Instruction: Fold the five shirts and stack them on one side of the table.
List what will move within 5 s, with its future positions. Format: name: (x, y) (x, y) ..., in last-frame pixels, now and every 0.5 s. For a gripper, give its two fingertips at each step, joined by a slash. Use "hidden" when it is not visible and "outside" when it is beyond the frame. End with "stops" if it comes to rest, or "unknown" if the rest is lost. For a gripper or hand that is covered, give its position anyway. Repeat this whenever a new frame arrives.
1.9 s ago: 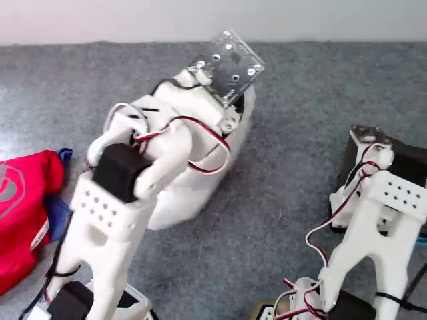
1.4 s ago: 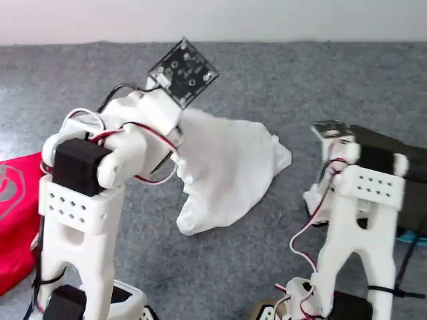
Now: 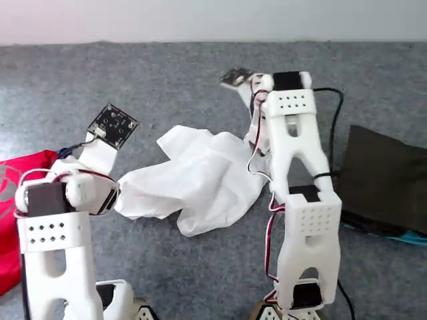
white printed T-shirt: (200, 180) (200, 180) (200, 180) (200, 180) (200, 180) (203, 178) (207, 182) (211, 191) (215, 195) (216, 196) (219, 191)
left gripper: (107, 199)/(111, 201) (107, 202)/(111, 205) (107, 203)/(111, 205) (107, 203)/(111, 205) (107, 203)/(111, 205) (107, 203)/(111, 205) (101, 198)/(114, 200) (92, 191)/(118, 192) (121, 175)/(150, 178) (153, 183)/(171, 188) (101, 182)/(110, 184)
right gripper: (270, 151)/(262, 159) (262, 160)/(256, 168) (272, 153)/(266, 160) (266, 154)/(260, 159) (259, 157)/(254, 162) (275, 148)/(270, 152) (290, 167)/(285, 171) (297, 209)/(292, 213) (304, 225)/(298, 229) (305, 227)/(300, 231) (319, 194)/(314, 198)

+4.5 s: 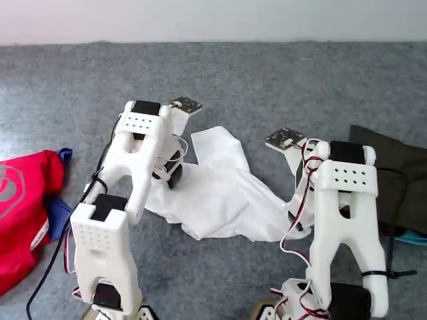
white printed T-shirt: (216, 196) (219, 191) (216, 193) (213, 195) (213, 195) (210, 192) (206, 190) (194, 158) (179, 118) (171, 102) (190, 181)
left gripper: (153, 183)/(171, 188) (101, 182)/(110, 184) (90, 187)/(101, 189) (122, 181)/(149, 185) (117, 156)/(146, 158) (119, 155)/(138, 156) (122, 154)/(130, 155) (87, 107)/(93, 108) (42, 49)/(48, 49) (20, 30)/(25, 29) (84, 160)/(89, 163)
right gripper: (305, 227)/(300, 231) (319, 194)/(314, 198) (305, 199)/(300, 203) (298, 218)/(292, 222) (298, 218)/(292, 222) (298, 214)/(293, 218) (298, 211)/(293, 215) (315, 157)/(310, 161) (336, 91)/(330, 95) (346, 60)/(341, 63) (316, 167)/(310, 171)

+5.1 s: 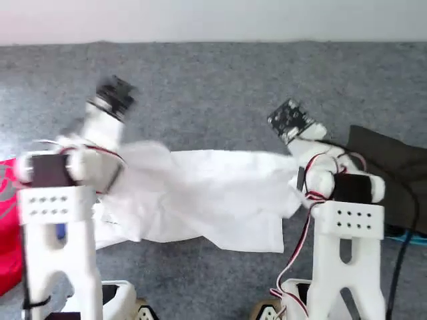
white printed T-shirt: (193, 197) (197, 209) (198, 212) (199, 213) (199, 214) (199, 214) (199, 214) (199, 215) (199, 214) (195, 208) (185, 205)
left gripper: (97, 187)/(102, 189) (115, 211)/(132, 216) (114, 204)/(135, 210) (113, 196)/(135, 203) (118, 210)/(140, 219) (118, 211)/(141, 222) (118, 210)/(140, 221) (123, 218)/(136, 226) (116, 206)/(122, 209) (105, 184)/(111, 187) (75, 180)/(80, 183)
right gripper: (310, 188)/(304, 192) (308, 207)/(303, 211) (312, 212)/(307, 216) (316, 216)/(310, 220) (318, 217)/(312, 221) (319, 217)/(314, 221) (319, 217)/(314, 221) (319, 217)/(314, 221) (319, 217)/(314, 221) (321, 216)/(316, 220) (306, 232)/(300, 236)

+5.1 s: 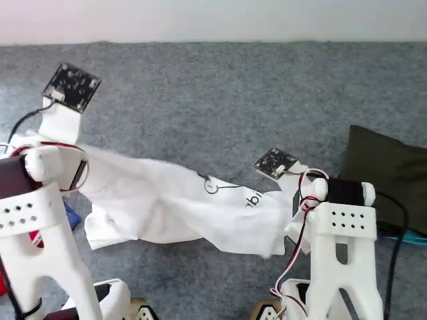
white printed T-shirt: (183, 204) (188, 211) (187, 211) (187, 212) (187, 213) (187, 211) (187, 209) stops
left gripper: (68, 180)/(73, 183) (78, 187)/(83, 190) (70, 188)/(76, 190) (64, 189)/(69, 190) stops
right gripper: (302, 236)/(296, 240) (289, 242)/(284, 247) (251, 259)/(247, 265) (220, 274)/(216, 280) (215, 272)/(211, 278) (231, 223)/(226, 228) (239, 192)/(234, 197) (241, 186)/(236, 191) (249, 176)/(243, 181) (249, 161)/(244, 166) (280, 136)/(274, 141)

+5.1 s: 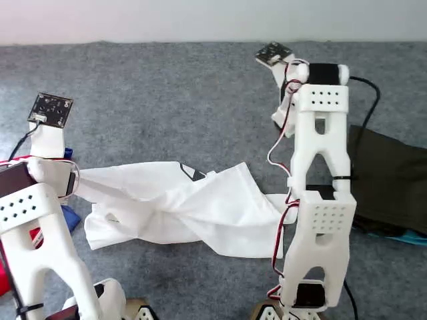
white printed T-shirt: (185, 207) (185, 207) (185, 207) (185, 207) (185, 206) (183, 193) (178, 163) (174, 133) (173, 161) (185, 185) (203, 177)
left gripper: (64, 189)/(69, 190) (64, 189)/(69, 190) (64, 189)/(69, 190) (64, 189)/(69, 190) (64, 189)/(69, 190) (64, 189)/(69, 190) outside outside outside outside (67, 62)/(73, 66)
right gripper: (288, 131)/(282, 135) (252, 157)/(244, 163) (244, 167)/(235, 175) (238, 175)/(230, 183) (234, 176)/(228, 181) (254, 156)/(248, 161) (311, 122)/(304, 127) (369, 88)/(360, 93) (397, 109)/(389, 114) (370, 136)/(363, 140) (323, 113)/(318, 117)

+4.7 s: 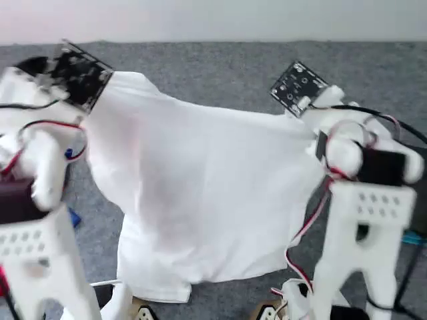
white printed T-shirt: (197, 183) (207, 172) (204, 143) (205, 167) (205, 175) (205, 184) (206, 191) stops
left gripper: (41, 60)/(48, 63) (85, 64)/(90, 68) (91, 23)/(97, 27) (109, 99)/(113, 103) (117, 146)/(122, 151) (125, 194)/(130, 200) (131, 232)/(136, 240) (127, 232)/(137, 248) (114, 221)/(126, 238) (88, 195)/(100, 202) (64, 196)/(74, 200)
right gripper: (330, 141)/(324, 145) (319, 95)/(314, 99) (326, 53)/(321, 57) (314, 95)/(308, 99) (317, 122)/(312, 126) (321, 149)/(315, 153) (325, 171)/(318, 176) (331, 173)/(318, 181) (323, 169)/(308, 176) (294, 153)/(282, 159) (282, 184)/(268, 196)

